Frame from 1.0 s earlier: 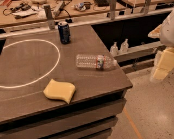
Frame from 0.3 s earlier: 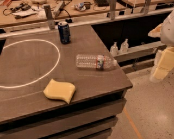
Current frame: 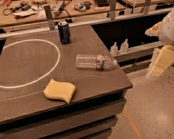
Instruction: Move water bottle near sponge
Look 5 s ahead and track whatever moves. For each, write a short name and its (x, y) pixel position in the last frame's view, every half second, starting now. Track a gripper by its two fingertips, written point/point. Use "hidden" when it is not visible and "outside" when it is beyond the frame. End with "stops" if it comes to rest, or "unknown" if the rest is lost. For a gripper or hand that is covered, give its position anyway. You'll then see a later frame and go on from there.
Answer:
clear plastic water bottle: (96, 62) (96, 62) (96, 62) (96, 62) (96, 62) (96, 62) (96, 62) (95, 62) (95, 63) (92, 63) (87, 61)
robot gripper: (145, 33)/(148, 77) (131, 29)/(134, 70) (122, 29)/(126, 68) (117, 31)/(121, 68) (111, 33)/(116, 69) (106, 39)/(110, 73) (103, 42)/(106, 75) (101, 46)/(103, 74) (97, 56)/(98, 68) (95, 56)/(96, 68) (89, 53)/(90, 65)

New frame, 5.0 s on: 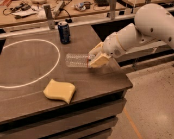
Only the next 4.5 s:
clear plastic water bottle: (87, 61) (81, 63) (76, 65) (74, 68) (73, 71) (72, 73) (72, 74) stops
robot gripper: (89, 53)/(90, 65) (84, 55)/(84, 67) (79, 57)/(78, 69) (77, 61)/(77, 72) (75, 64)/(75, 75) (75, 66)/(75, 77) (75, 67)/(74, 79) (79, 59)/(77, 84) (82, 52)/(81, 85) (91, 48)/(88, 81)

